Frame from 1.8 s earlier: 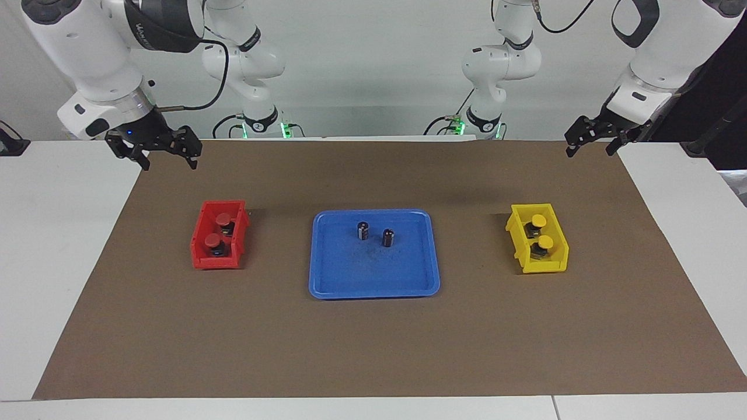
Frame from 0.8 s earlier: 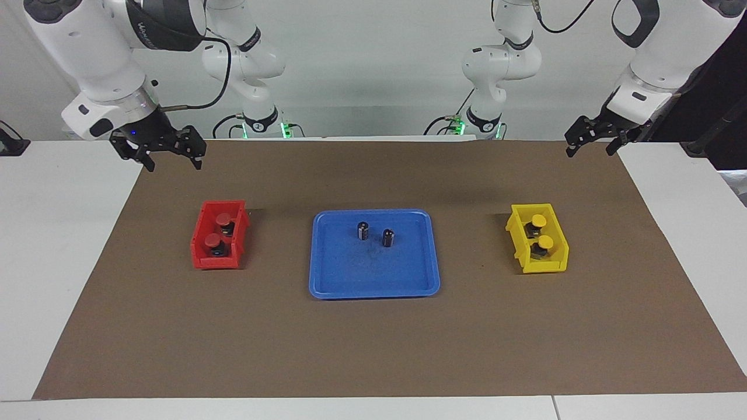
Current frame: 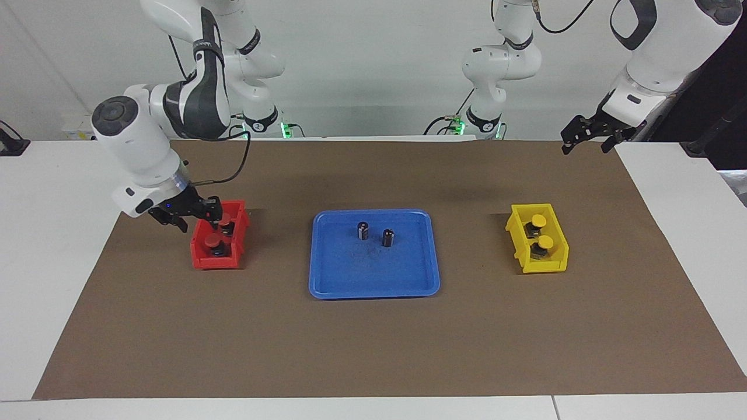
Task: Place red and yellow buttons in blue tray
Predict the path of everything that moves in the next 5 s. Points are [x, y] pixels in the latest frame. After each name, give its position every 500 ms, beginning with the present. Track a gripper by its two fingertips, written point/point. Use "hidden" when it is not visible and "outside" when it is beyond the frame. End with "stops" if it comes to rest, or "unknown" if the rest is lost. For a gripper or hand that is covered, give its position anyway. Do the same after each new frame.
red push button: [215, 245] [215, 245] [215, 245] [215, 245] [215, 245] [214, 245] [210, 241] [236, 237] [311, 245] [357, 259] [362, 264]
robot's left gripper: [568, 154]/[604, 152] [549, 169]/[585, 166] [544, 167]/[580, 165] [542, 167]/[579, 165] [539, 167]/[575, 165] [539, 166]/[576, 165] [539, 165]/[575, 164] [541, 166]/[578, 164] [543, 195]/[573, 192] [536, 214]/[559, 212] [531, 223]/[554, 222]
robot's right gripper: [188, 231]/[216, 229] [191, 238]/[217, 235] [197, 244]/[220, 241] [204, 247]/[226, 244] [201, 247]/[223, 244] [203, 246]/[223, 243] [205, 246]/[220, 243] [200, 229]/[218, 225] [315, 243]/[331, 241] [352, 260]/[368, 258] [355, 264]/[370, 262]

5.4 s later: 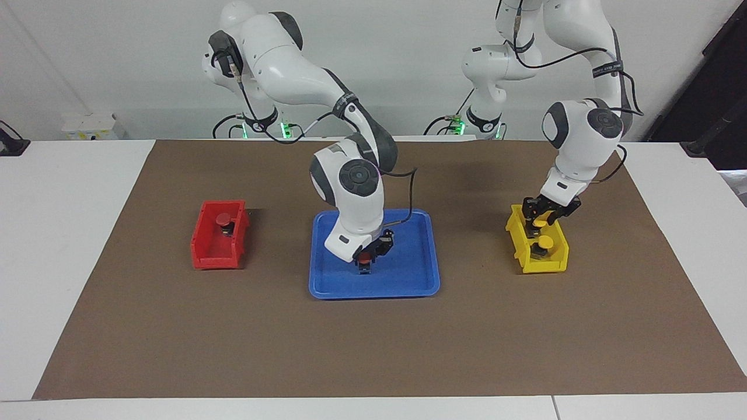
red push button: [225, 224] [225, 224] [225, 224] [225, 224] [225, 224] [225, 224] [225, 224] [225, 224] [224, 217] [262, 226] [320, 247]
yellow push button: [536, 226] [538, 223] [520, 205] [419, 228] [406, 249] [396, 265] stops
robot's left gripper: [529, 225]/[549, 223] [536, 220]/[550, 219] [520, 200]/[534, 198] [405, 230]/[420, 229] [396, 263]/[410, 262] [387, 264]/[403, 264] [383, 254]/[418, 252] [522, 231]/[559, 229] [545, 248]/[570, 246] [532, 239]/[556, 238] [541, 244]/[564, 242]
robot's right gripper: [356, 263]/[370, 261] [351, 262]/[377, 258] [273, 248]/[304, 248] [205, 224]/[231, 223] [210, 224]/[233, 222] [211, 223]/[234, 221] [211, 224]/[233, 222] [215, 224]/[232, 222] [211, 218]/[225, 216] [271, 217]/[288, 214] [313, 246]/[328, 244]

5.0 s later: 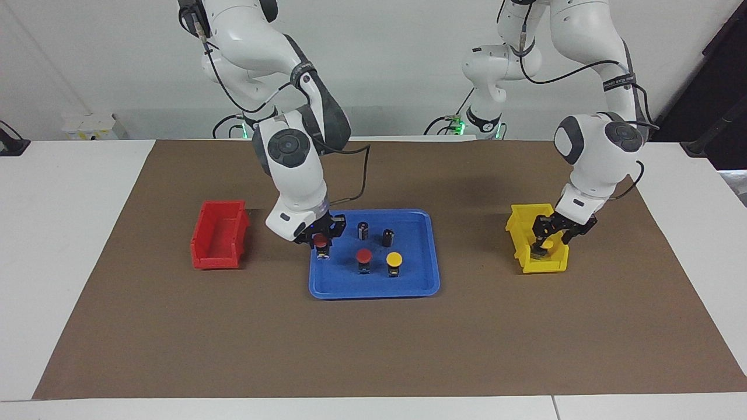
red push button: [321, 247] [328, 260] [329, 264] stops
yellow push button: [542, 247] [542, 247] [542, 246] [544, 245] [508, 234] [431, 262] [421, 264] [411, 263] stops
robot's left gripper: [541, 244]/[564, 242] [539, 245]/[562, 243] [538, 245]/[559, 244] [542, 244]/[557, 243] [496, 231]/[512, 228] [426, 264]/[440, 262] [413, 263]/[428, 261] [407, 264]/[421, 261] [411, 264]/[425, 262] [417, 267]/[447, 260] [510, 218]/[547, 211]
robot's right gripper: [313, 246]/[328, 244] [320, 260]/[335, 257] [321, 265]/[336, 262] [320, 264]/[335, 261] [305, 265]/[340, 259] [232, 240]/[273, 239] [173, 194]/[215, 195] [143, 173]/[185, 174] [125, 166]/[168, 168] stops

